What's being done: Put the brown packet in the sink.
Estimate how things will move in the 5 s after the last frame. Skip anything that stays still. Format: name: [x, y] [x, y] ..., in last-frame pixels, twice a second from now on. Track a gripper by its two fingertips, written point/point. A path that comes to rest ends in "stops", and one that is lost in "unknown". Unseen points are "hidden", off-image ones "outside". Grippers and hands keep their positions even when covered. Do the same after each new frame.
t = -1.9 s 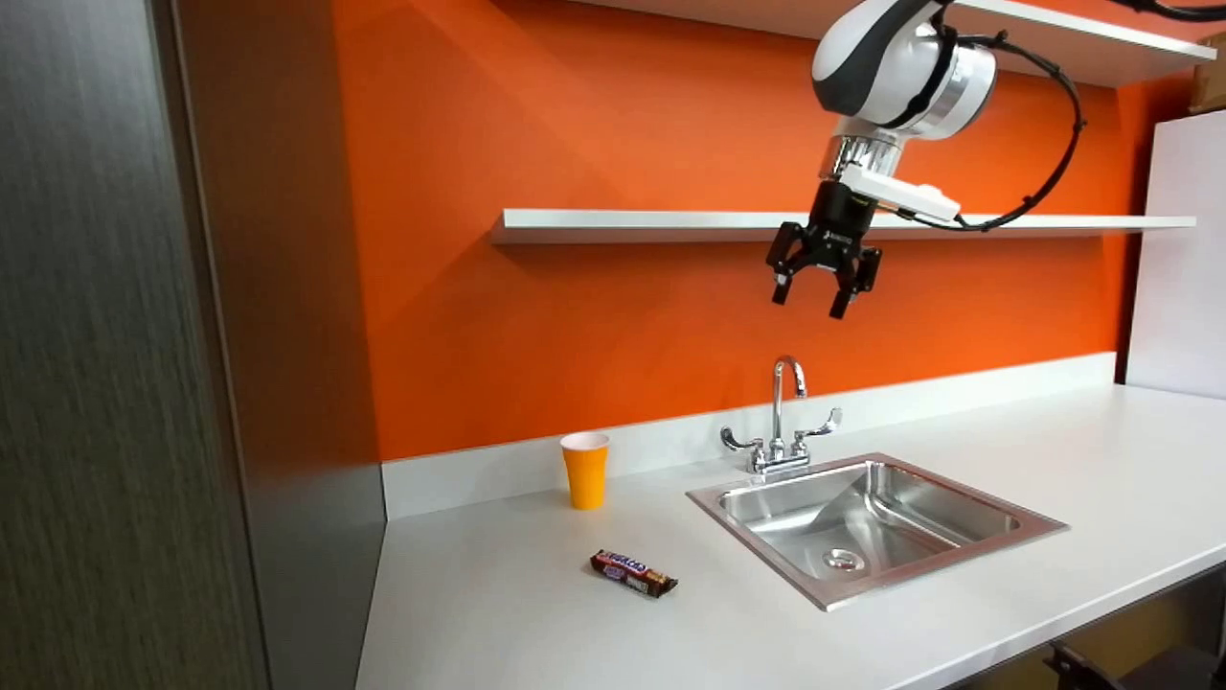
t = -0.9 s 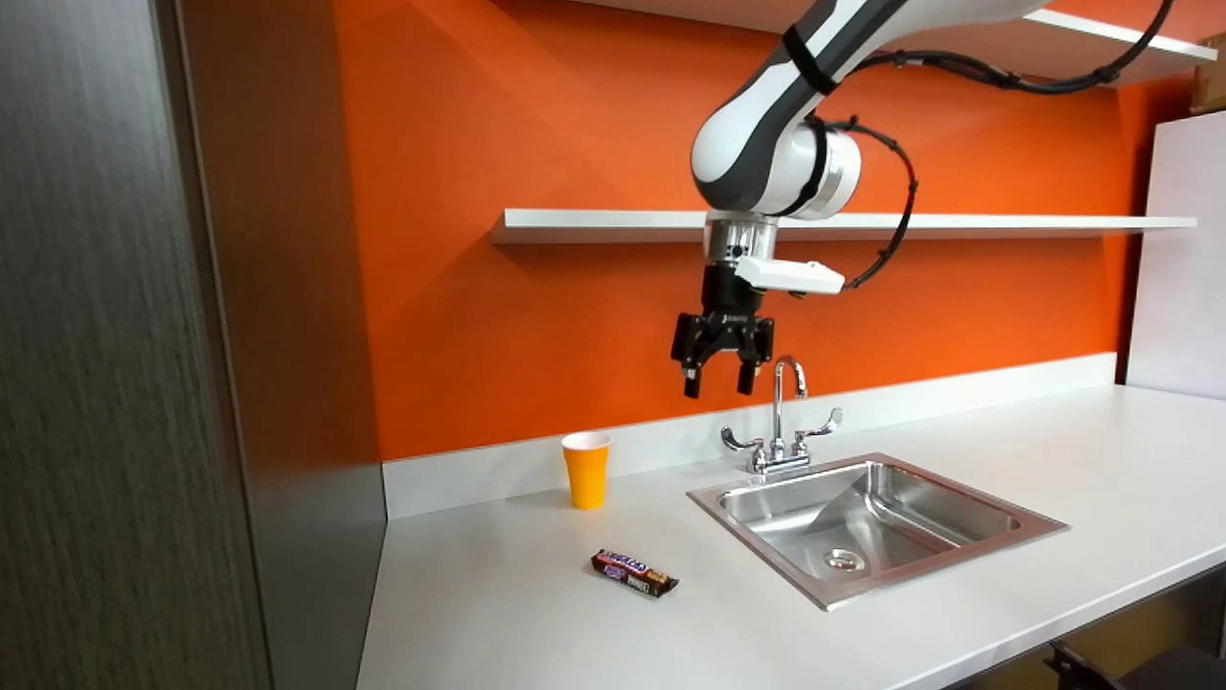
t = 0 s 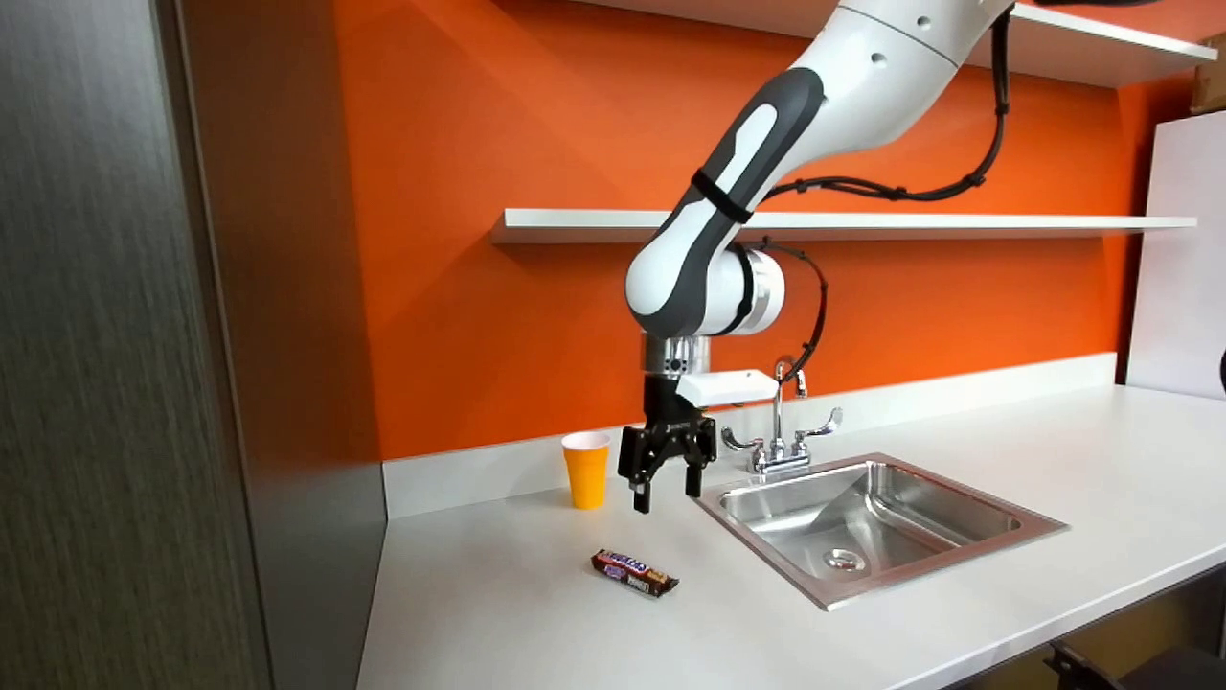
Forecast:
brown candy bar packet: [634, 573] [634, 573] [634, 573] [634, 573] [634, 573] [634, 573] [634, 573] [634, 573] [631, 574] [628, 571] [643, 539]
gripper: [690, 494]/[646, 509] [669, 517]/[627, 536] [664, 541]/[624, 563] [663, 550]/[625, 576] [658, 561]/[621, 589] [653, 562]/[616, 591] [644, 568]/[607, 597] [638, 563]/[601, 592] [631, 571]/[610, 588] [624, 573]/[617, 578] [623, 553]/[616, 557]

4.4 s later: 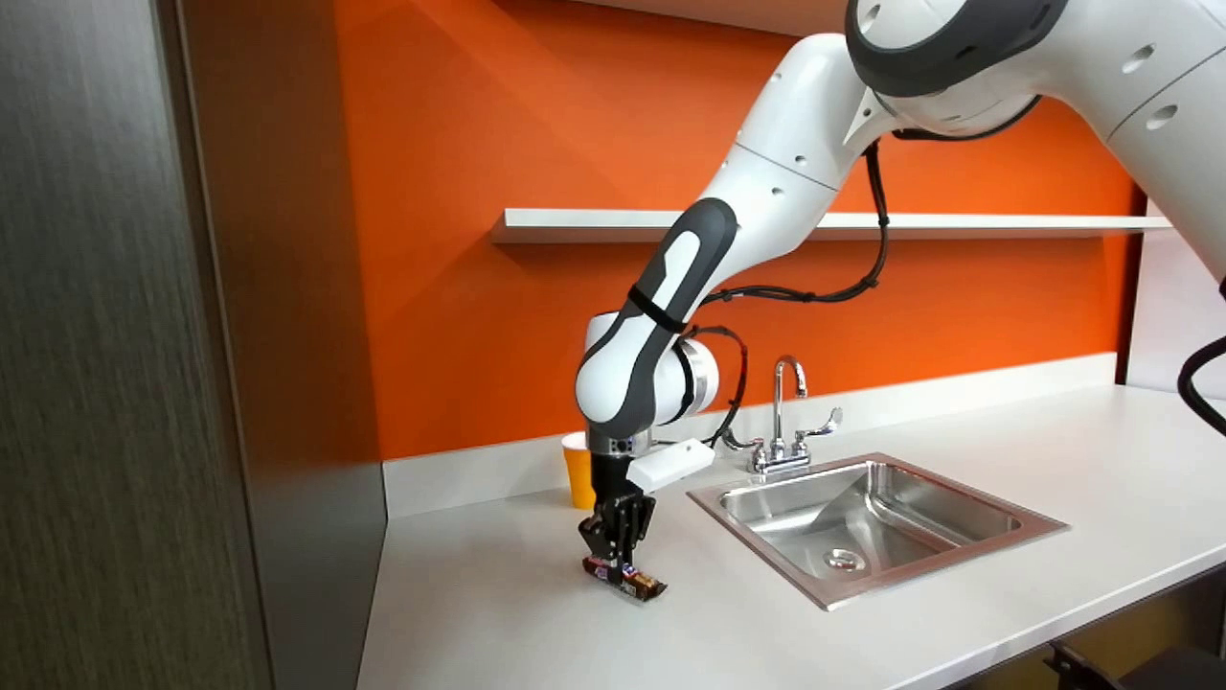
brown candy bar packet: [625, 577] [640, 545] [656, 514] [682, 486] [749, 470] [788, 486] [808, 511] [823, 540] [825, 560] [820, 567] [817, 569]
gripper: [623, 574]/[616, 579] [624, 561]/[617, 565] [631, 515]/[623, 519] [684, 483]/[676, 485] [750, 470]/[743, 471] [791, 484]/[782, 484] [814, 513]/[805, 513] [826, 540]/[817, 540] [828, 566]/[819, 566] [826, 576]/[817, 576] [822, 579]/[813, 579]

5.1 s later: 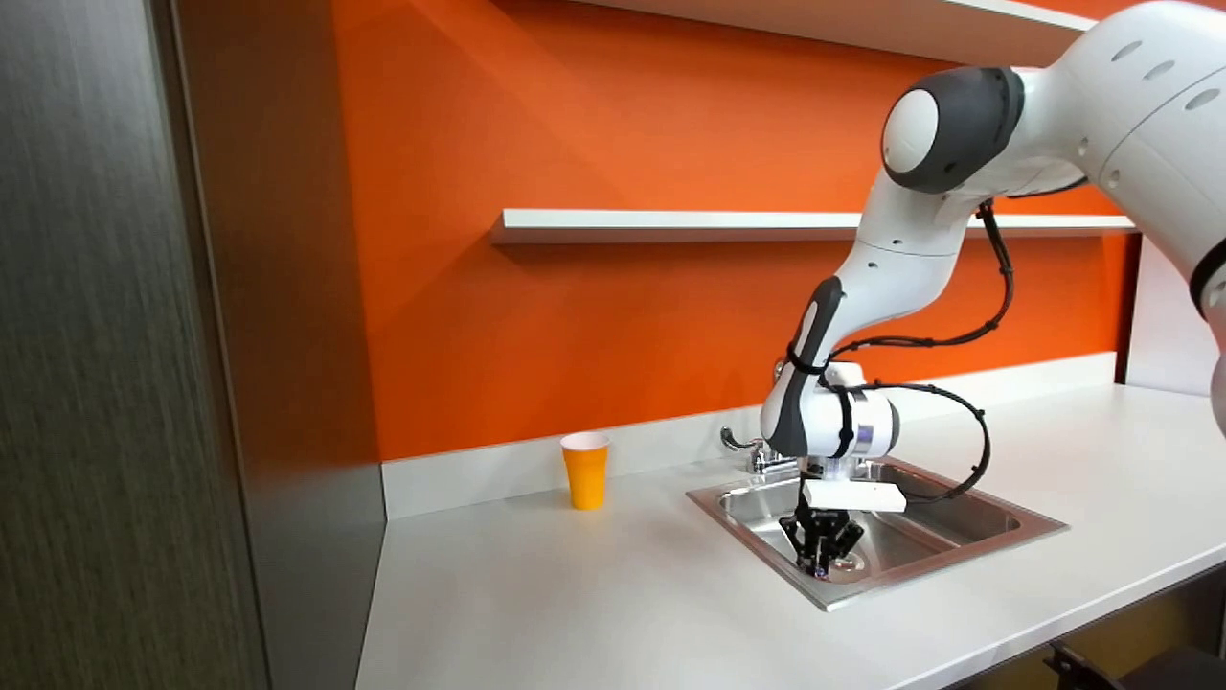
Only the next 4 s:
gripper: [822, 579]/[813, 580] [826, 578]/[797, 578] [829, 593]/[779, 594] [827, 587]/[776, 588] [822, 523]/[773, 522] [838, 496]/[789, 497] [842, 486]/[791, 487] [843, 471]/[788, 468] [851, 449]/[792, 440]

